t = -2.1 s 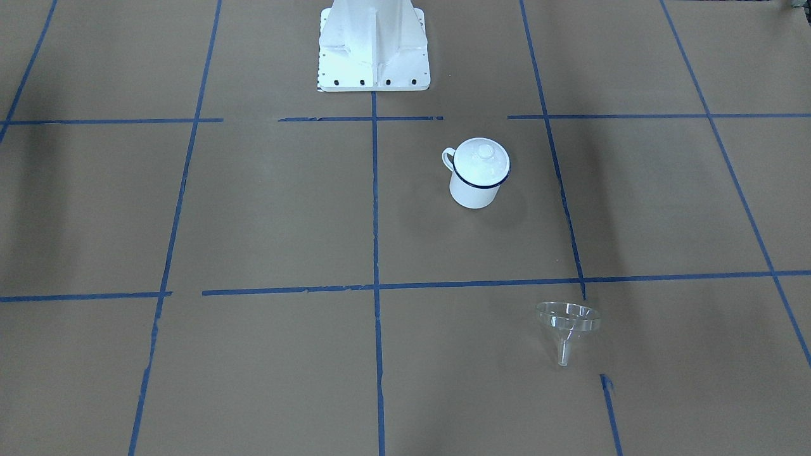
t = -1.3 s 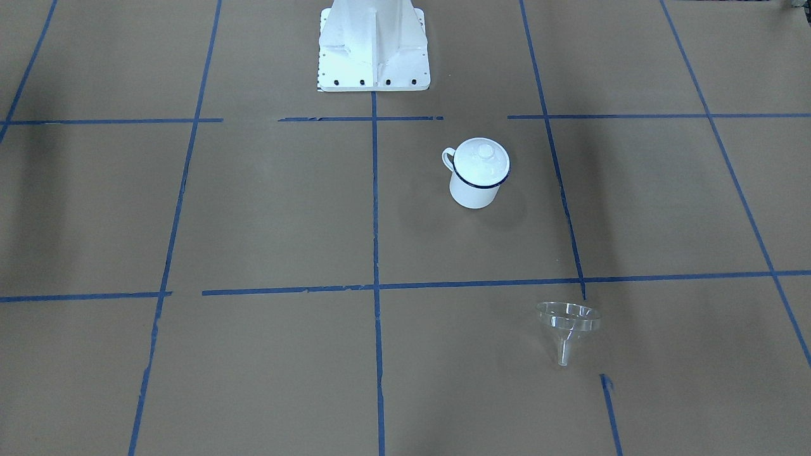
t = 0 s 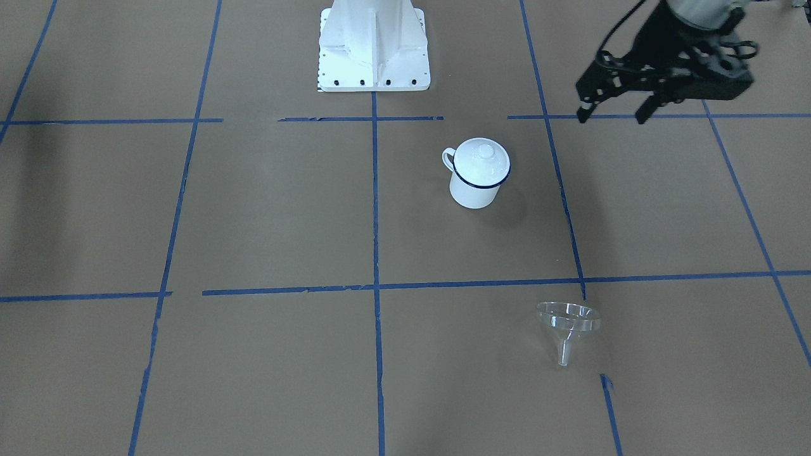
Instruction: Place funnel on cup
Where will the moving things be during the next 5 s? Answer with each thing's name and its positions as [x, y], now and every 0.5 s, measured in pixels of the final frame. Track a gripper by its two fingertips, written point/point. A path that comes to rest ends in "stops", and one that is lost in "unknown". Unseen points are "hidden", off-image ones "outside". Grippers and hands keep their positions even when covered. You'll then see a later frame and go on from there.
robot's left gripper: [633, 123]/[579, 122] [536, 123]/[486, 126] [511, 154]/[465, 156] [502, 148]/[458, 152] [502, 148]/[463, 150] [499, 151]/[467, 153] [498, 152]/[470, 154] [499, 155]/[472, 157] stops

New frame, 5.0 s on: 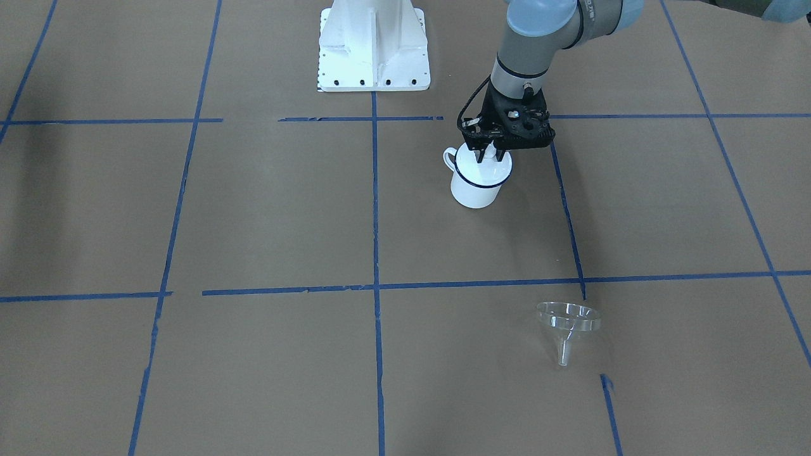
white round lid: [484, 162] [517, 158] [543, 158] [545, 173] [547, 189] [545, 195] [542, 199] stops
robot's left gripper: [499, 160]/[477, 162] [506, 154]/[489, 156] [572, 152]/[553, 154] [595, 172]/[577, 174] [566, 188]/[550, 190] [555, 199]/[540, 200] [560, 201]/[538, 202] [577, 193]/[536, 197] [589, 204]/[556, 221] [594, 270]/[577, 298] [583, 300]/[569, 329]

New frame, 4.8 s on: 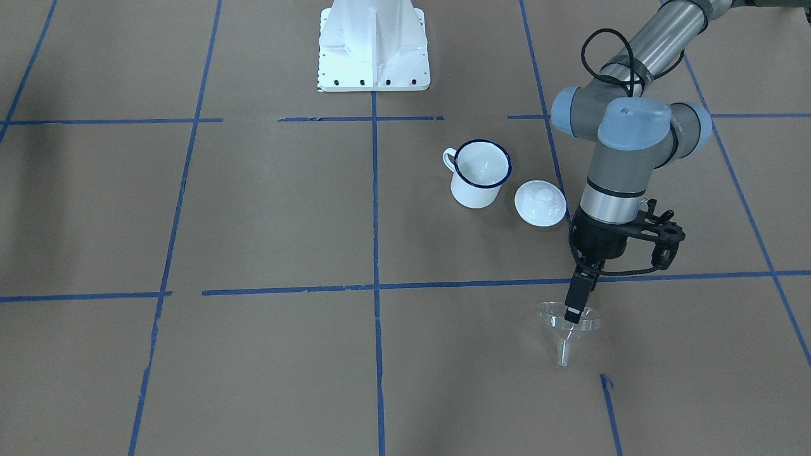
clear plastic funnel: [568, 326] [568, 326] [579, 308] [593, 286] [599, 259] [558, 199] [518, 139] [501, 140] [493, 154] [490, 156] [487, 157]
robot's left gripper: [586, 291]/[572, 320] [579, 310]/[567, 339] [572, 330]/[567, 342] [571, 328]/[570, 331] [604, 263]/[602, 266] [579, 163]/[575, 166] [497, 129]/[492, 132] [476, 143]/[471, 145] [483, 154]/[472, 160] [495, 146]/[457, 167] [515, 145]/[468, 165]

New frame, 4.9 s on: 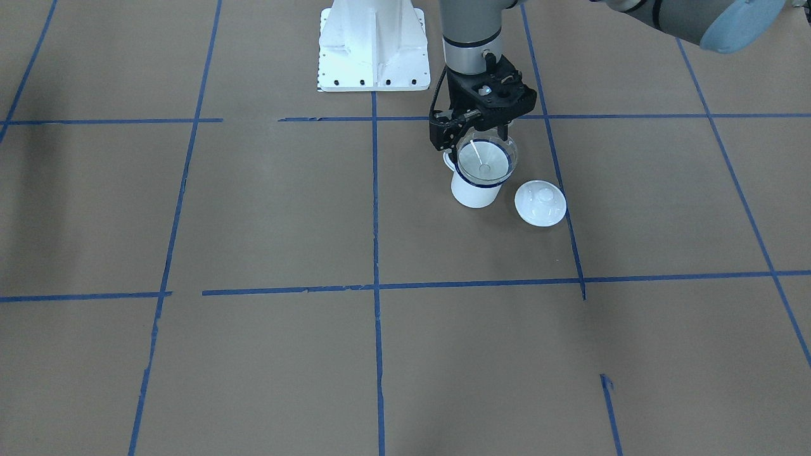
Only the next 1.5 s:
robot's left gripper: [503, 143]/[458, 163] [609, 159]/[553, 176] [806, 183]/[735, 188] outside

